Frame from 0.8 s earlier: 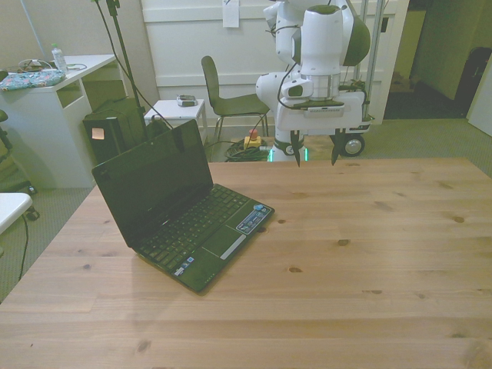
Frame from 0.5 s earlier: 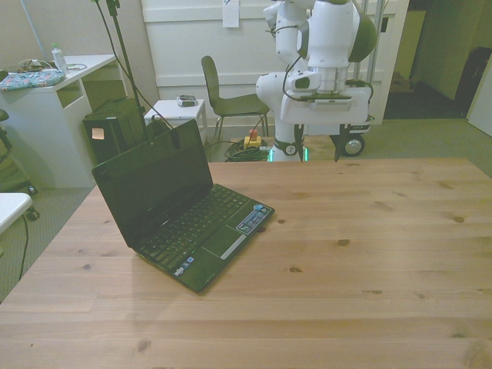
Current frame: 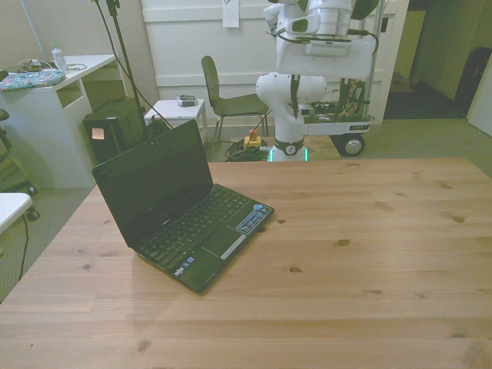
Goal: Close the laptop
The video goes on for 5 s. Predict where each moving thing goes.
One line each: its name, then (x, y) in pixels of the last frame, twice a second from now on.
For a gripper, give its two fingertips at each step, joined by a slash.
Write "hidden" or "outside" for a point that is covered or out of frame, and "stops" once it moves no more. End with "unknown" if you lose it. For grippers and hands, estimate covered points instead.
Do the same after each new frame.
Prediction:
black laptop: (183, 206) (183, 206) (183, 206) (183, 206) (183, 206) (183, 206) (183, 206) (184, 206) (187, 208) (193, 219) (199, 229)
robot gripper: (296, 118)/(336, 121) (213, 106)/(247, 109) (158, 91)/(181, 98) (126, 99)/(141, 108) (108, 124)/(124, 133) (111, 136)/(126, 145) (130, 145)/(138, 150) (144, 149)/(148, 151) (153, 153)/(157, 155) (170, 178)/(174, 179) (187, 203)/(191, 204)

